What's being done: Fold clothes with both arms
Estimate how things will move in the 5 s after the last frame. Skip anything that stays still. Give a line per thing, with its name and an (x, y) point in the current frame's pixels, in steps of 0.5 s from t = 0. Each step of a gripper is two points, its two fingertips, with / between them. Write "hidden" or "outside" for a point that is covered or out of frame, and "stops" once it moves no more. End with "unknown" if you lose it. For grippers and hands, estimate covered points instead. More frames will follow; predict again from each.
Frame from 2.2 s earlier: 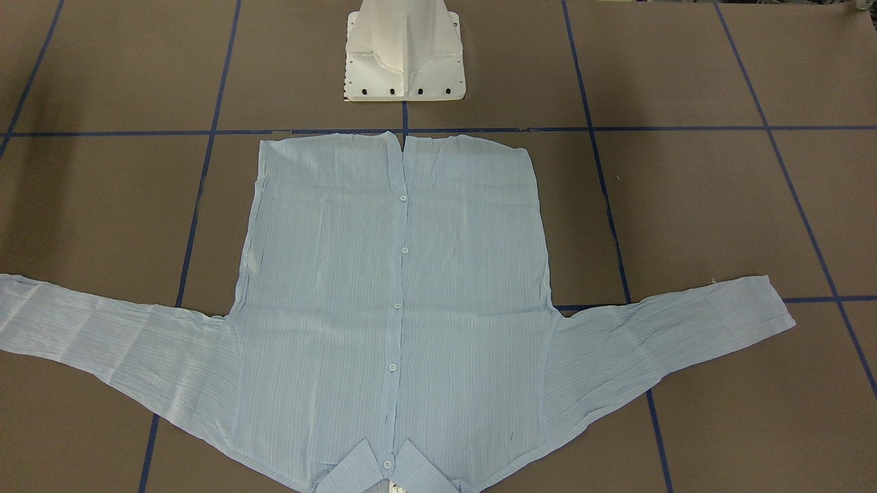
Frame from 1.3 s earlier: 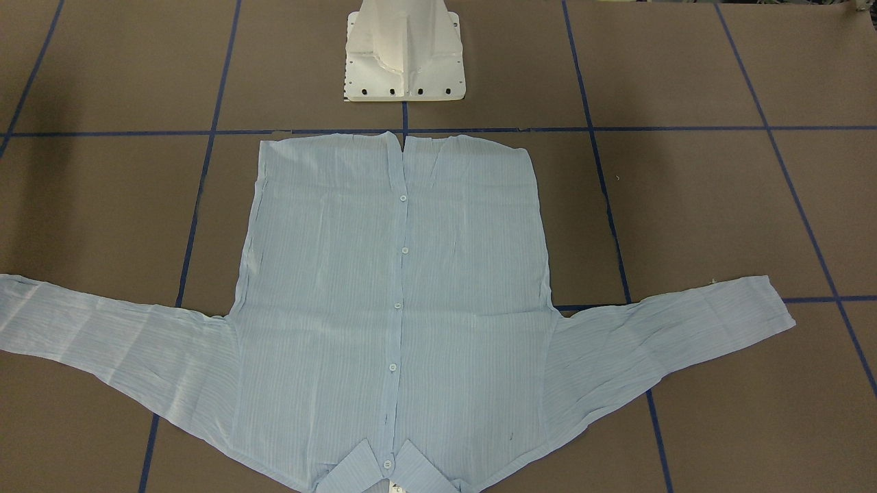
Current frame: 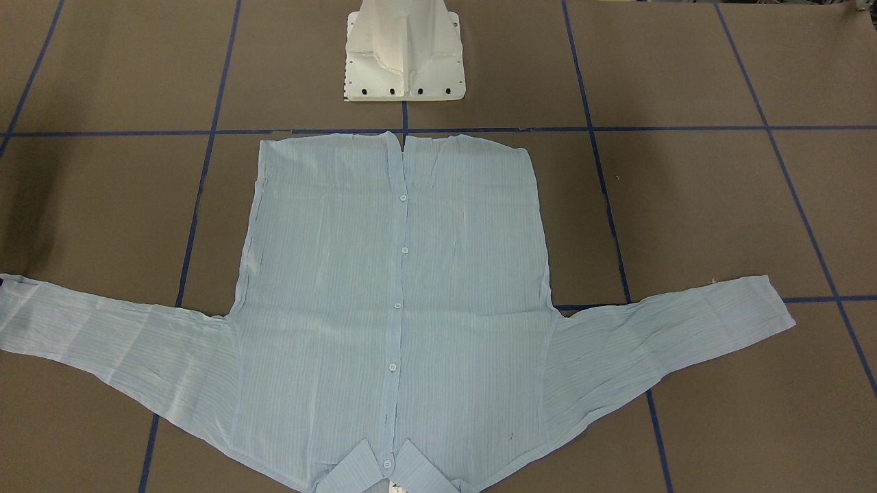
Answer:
light blue button-up shirt: (395, 318) (395, 318) (395, 318) (395, 318) (403, 318) (412, 318) (422, 318) (429, 318) stops
robot's right gripper: outside (7, 292)/outside outside outside (29, 320)/(29, 320) (181, 330)/(181, 330) (342, 317)/(342, 317) (451, 303)/(451, 303) (485, 288)/(481, 289) (492, 284)/(452, 294) (434, 298)/(378, 304)

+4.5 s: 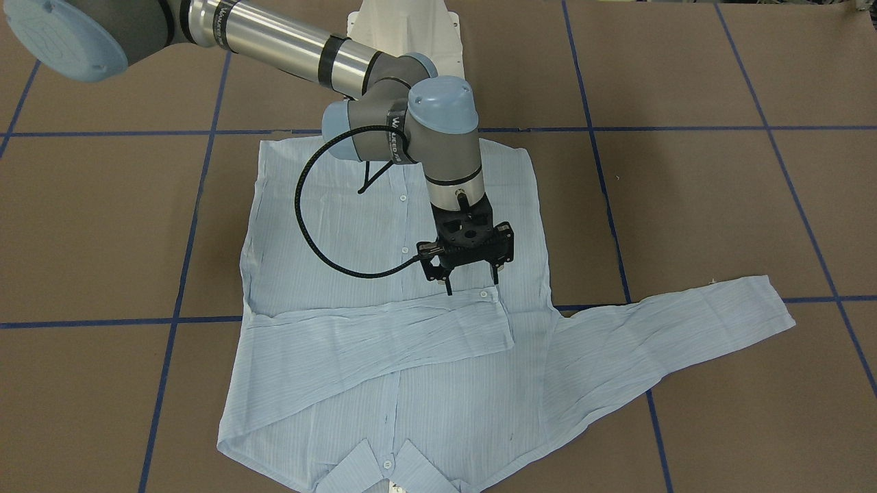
robot's left gripper: outside outside outside/(851, 168) outside/(840, 193) outside/(841, 223) outside/(832, 249) (857, 268)/(807, 263) (805, 284)/(760, 278) (788, 286)/(747, 281) (764, 288)/(749, 286) (756, 285)/(754, 284)
robot's right gripper: (492, 284)/(452, 294) (435, 298)/(378, 304) (283, 294)/(220, 306) (104, 254)/(35, 272) outside outside outside stops

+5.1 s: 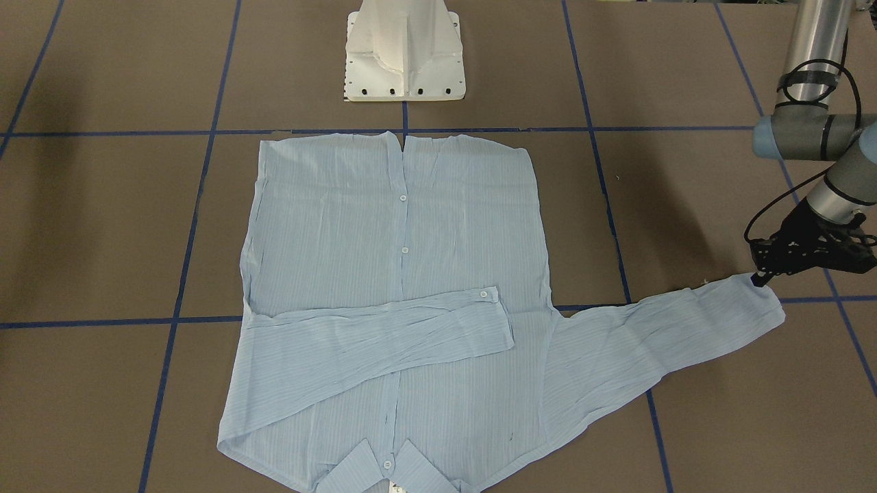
light blue button-up shirt: (432, 316) (427, 316) (420, 316) (407, 316) (401, 316) stops
robot's left gripper: (755, 284)/(754, 284) (735, 281)/(735, 281) (645, 282)/(644, 282) (497, 276)/(497, 276) (411, 288)/(411, 288) (360, 275)/(360, 275) (354, 259)/(328, 258) (412, 227)/(363, 219) (493, 182)/(446, 166) (560, 158)/(514, 146) (555, 156)/(512, 150)
robot's right gripper: outside outside outside outside outside outside outside outside (24, 172)/outside (159, 153)/(111, 151) (214, 140)/(170, 136)

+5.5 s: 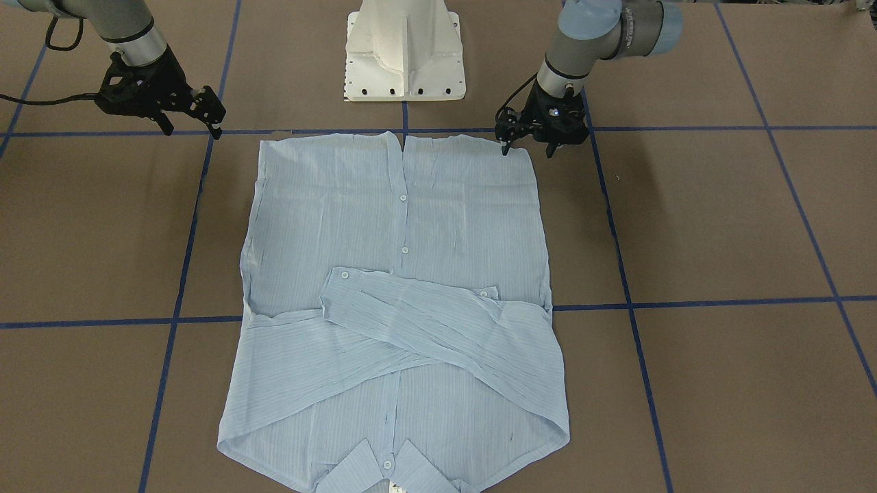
light blue button-up shirt: (396, 314) (396, 314) (396, 314) (396, 314) (396, 314) (396, 314) (396, 314) (396, 314) (396, 314) (396, 296) (397, 276)
robot's left gripper: (546, 157)/(505, 154) (541, 162)/(505, 160) (537, 164)/(508, 162) (531, 163)/(504, 162) (514, 160)/(512, 160) (511, 155)/(510, 155) (508, 151)/(507, 151) stops
robot's right gripper: (218, 138)/(174, 135) (219, 138)/(175, 134) (220, 137)/(175, 134) (219, 137)/(175, 134) (220, 138)/(175, 134) (225, 142)/(182, 140) (252, 143)/(214, 141) (275, 149)/(245, 149) (275, 150)/(252, 151) (273, 150)/(259, 150) (265, 142)/(265, 142)

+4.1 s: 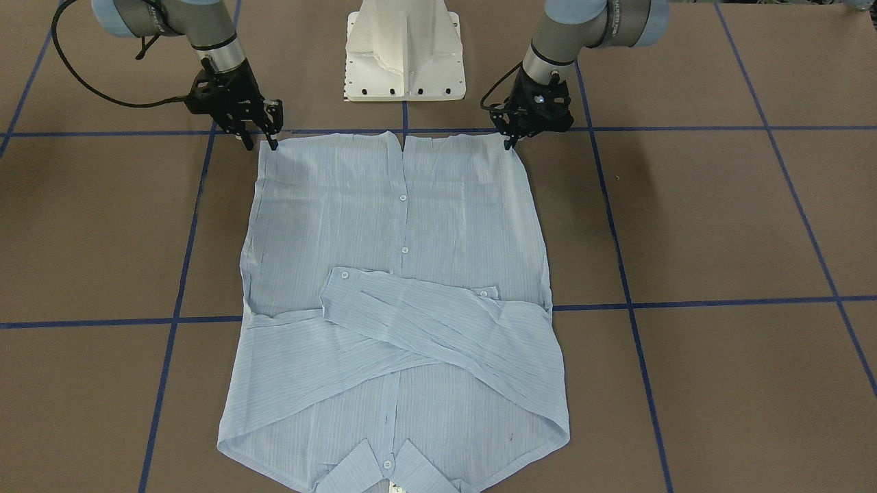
light blue button-up shirt: (396, 314) (396, 293) (397, 273) (397, 252) (398, 230) (399, 207) (400, 234) (401, 265) stops
robot's left gripper: (508, 149)/(507, 149) (509, 149)/(508, 149) (508, 142)/(508, 142) (507, 77)/(507, 77) (500, 20)/(499, 20) (522, 70)/(521, 70) (538, 156)/(537, 156) (536, 218)/(536, 218) (542, 265)/(541, 265) (546, 281)/(545, 281) (556, 275)/(534, 273)
robot's right gripper: (275, 150)/(253, 151) (271, 150)/(262, 150) (265, 136)/(264, 136) (262, 78)/(261, 78) (253, 12)/(252, 12) (257, 55)/(257, 55) (244, 142)/(243, 142) (252, 221)/(252, 221) (245, 266)/(245, 266) (238, 288)/(237, 288) (240, 291)/(229, 289)

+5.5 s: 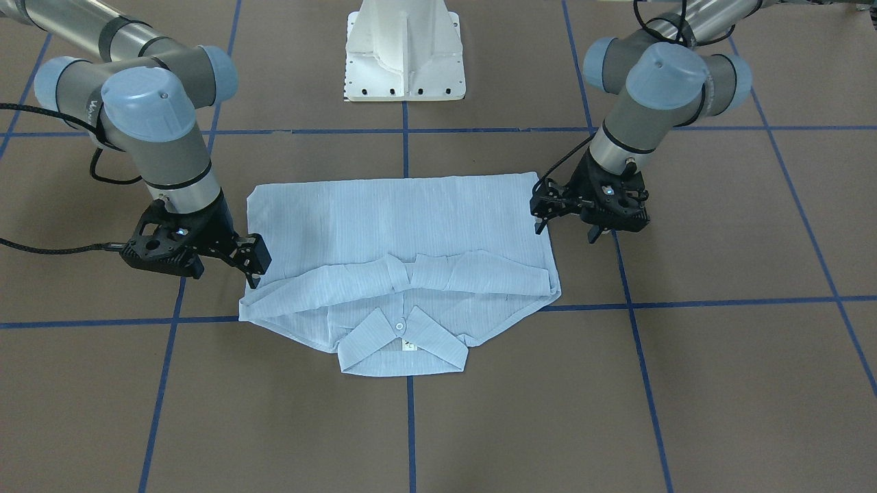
light blue button-up shirt: (401, 264) (401, 264) (401, 264) (407, 264) (434, 260) (457, 278) (480, 301) (502, 325) stops
robot's left gripper: (586, 239)/(538, 231) (557, 198)/(515, 191) (541, 187)/(504, 181) (521, 184)/(518, 184) (562, 193)/(562, 193) (632, 275)/(632, 275) (637, 375)/(636, 375) (668, 414)/(639, 410) (697, 383)/(639, 373) (689, 377)/(632, 367) (684, 374)/(628, 366)
robot's right gripper: (253, 285)/(203, 277) (255, 284)/(201, 275) (255, 284)/(202, 275) (255, 284)/(201, 276) (258, 283)/(204, 275) (265, 281)/(211, 273) (276, 278)/(222, 271) (305, 276)/(251, 269) (387, 293)/(337, 279) (406, 304)/(365, 289) (402, 300)/(367, 287)

